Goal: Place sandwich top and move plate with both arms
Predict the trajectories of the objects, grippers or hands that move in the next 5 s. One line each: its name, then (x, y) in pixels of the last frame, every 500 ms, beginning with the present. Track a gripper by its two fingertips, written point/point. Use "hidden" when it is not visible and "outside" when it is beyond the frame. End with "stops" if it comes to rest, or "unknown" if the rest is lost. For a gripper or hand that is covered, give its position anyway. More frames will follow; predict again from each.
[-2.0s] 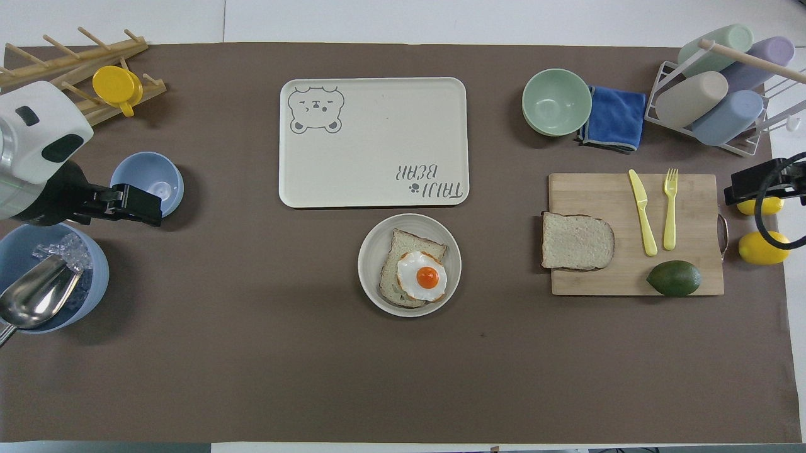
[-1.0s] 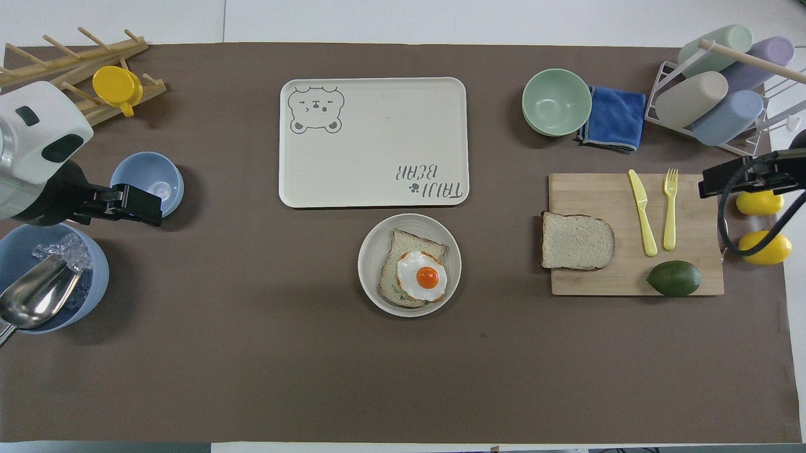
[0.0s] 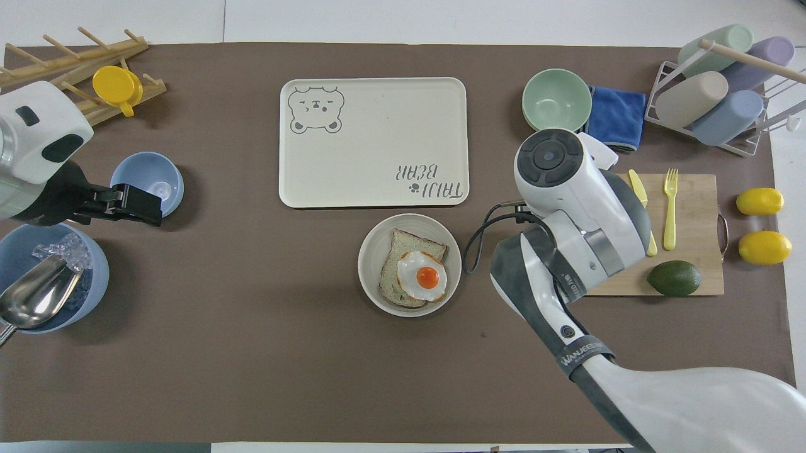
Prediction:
plain bread slice: hidden (577, 240) (577, 240) (577, 240) (577, 240) (573, 243) (498, 263) (436, 267) hidden hidden (414, 253)
robot's right gripper: (591, 211)/(541, 216) (564, 229)/(517, 232) (568, 239)/(524, 242) (566, 245)/(530, 247) (560, 247)/(546, 248) (557, 252)/(551, 252) (489, 281)/(485, 282) (436, 283)/(431, 284) (399, 273)/(394, 274) (405, 260)/(387, 260) (432, 243)/(381, 238)

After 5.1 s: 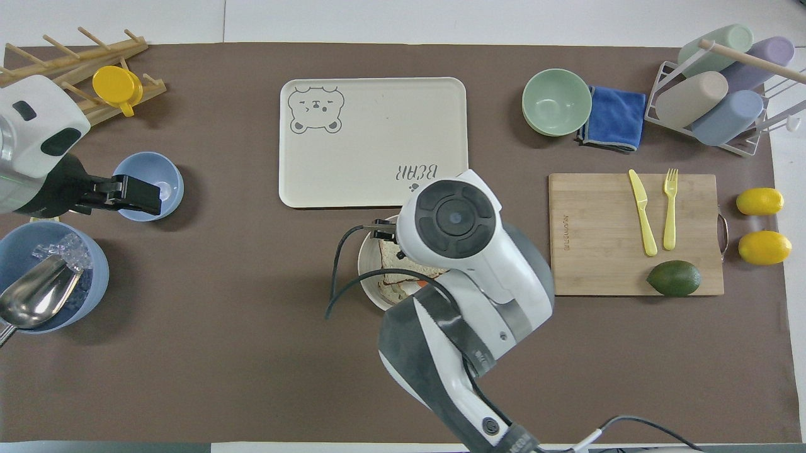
robot's left gripper: (153, 205)/(86, 206) (169, 217)/(107, 218) (238, 235)/(180, 231) (301, 236)/(248, 234) (348, 251)/(301, 259) (360, 250)/(320, 263) (368, 254)/(338, 262) (368, 257)/(345, 262) (364, 258)/(352, 261) (359, 258)/(358, 258) (358, 255)/(356, 255)
robot's right gripper: (447, 240)/(395, 234) (625, 218)/(564, 203) (705, 216)/(640, 213) (746, 209)/(678, 209) (753, 209)/(686, 211) (772, 216)/(706, 217) (779, 210)/(713, 210) stops

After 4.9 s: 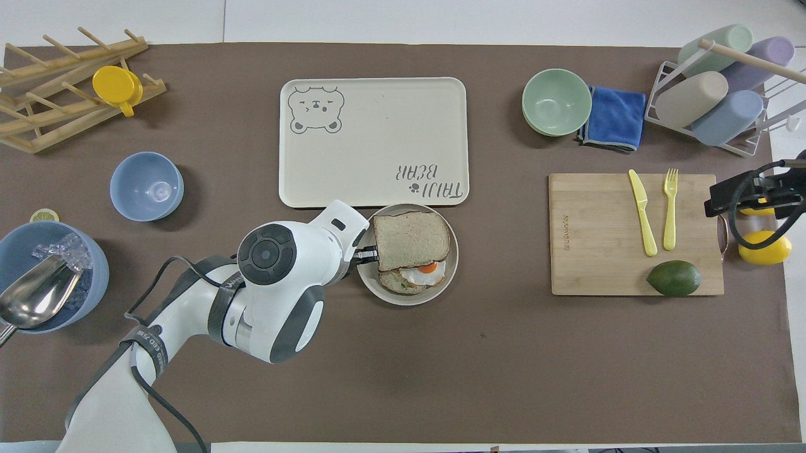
plain bread slice: (411, 239) (415, 230) (413, 218) (392, 179) (372, 138) (364, 123) stops
round white plate: (407, 254) (410, 244) (408, 233) (390, 196) (372, 156) (363, 140) stops
bread slice with fried egg: (412, 257) (415, 247) (413, 236) (395, 199) (377, 160) (368, 143) stops
robot's left gripper: (358, 256)/(356, 256) (361, 246)/(359, 246) (364, 241)/(362, 241) (331, 202)/(329, 202) (314, 154)/(312, 155) (311, 145)/(310, 145) (313, 143)/(311, 143) (320, 132)/(293, 139) (259, 122)/(212, 129) (188, 148)/(128, 152) (144, 204)/(76, 207)

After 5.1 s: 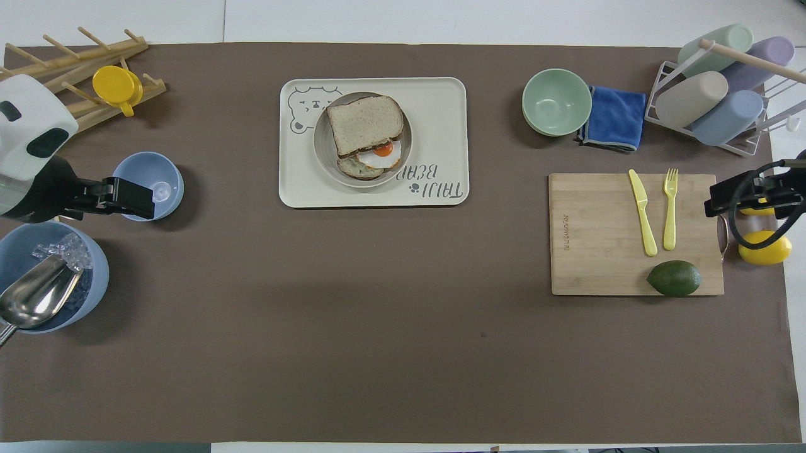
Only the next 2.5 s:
robot's left gripper: (146, 209)/(78, 211) (159, 214)/(92, 215) (177, 217)/(110, 215) (173, 216)/(106, 214) (167, 219)/(99, 218) (156, 218)/(86, 217)

